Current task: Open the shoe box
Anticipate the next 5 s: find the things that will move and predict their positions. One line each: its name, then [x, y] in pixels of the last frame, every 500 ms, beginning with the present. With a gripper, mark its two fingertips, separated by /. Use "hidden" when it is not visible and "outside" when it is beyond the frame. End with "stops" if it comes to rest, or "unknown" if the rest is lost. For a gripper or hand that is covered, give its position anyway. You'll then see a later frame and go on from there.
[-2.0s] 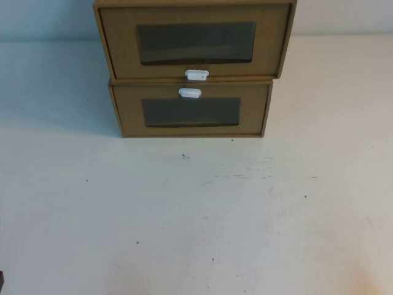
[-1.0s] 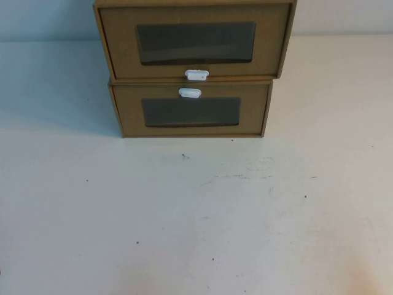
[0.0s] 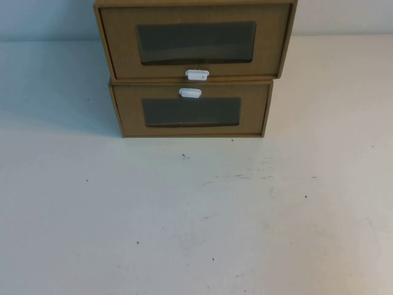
brown cardboard shoe box drawer: [196, 42] [196, 42] [197, 42] [197, 44] [198, 47] [198, 48] [198, 52] stops
left gripper: outside outside outside outside outside [141, 1]/[141, 6] [145, 2]/[145, 8] [147, 2]/[147, 8] [149, 2]/[148, 8] [151, 2]/[151, 9] [157, 3]/[156, 10]
right gripper: outside outside outside outside [230, 92]/[226, 131] [200, 106]/[199, 136] [202, 83]/[198, 110] [200, 84]/[197, 108] [199, 84]/[197, 107] [196, 77]/[195, 98] [196, 76]/[195, 94]

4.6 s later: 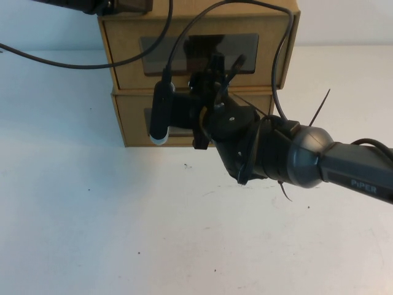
brown cardboard shoe box drawer: [199, 53] [200, 53] [200, 53] [205, 53] [205, 54] [203, 68] [201, 84] [200, 95] [196, 94] [192, 93] [192, 93]
left gripper: [152, 2]/[151, 9] [158, 3]/[157, 10] [165, 3]/[164, 10] [175, 1]/[174, 5] [173, 0]/[170, 1] [168, 0]/[164, 1] [164, 0]/[159, 1] [161, 0]/[156, 1] [161, 0]/[156, 1] outside outside
right gripper: [195, 76]/[194, 96] [196, 76]/[195, 93] [197, 76]/[197, 90] [201, 79]/[201, 89] [199, 91]/[198, 99] [196, 123]/[195, 131] [194, 159]/[193, 167] [192, 179]/[191, 191] [181, 157]/[177, 182] [207, 96]/[204, 138] [295, 34]/[301, 86]

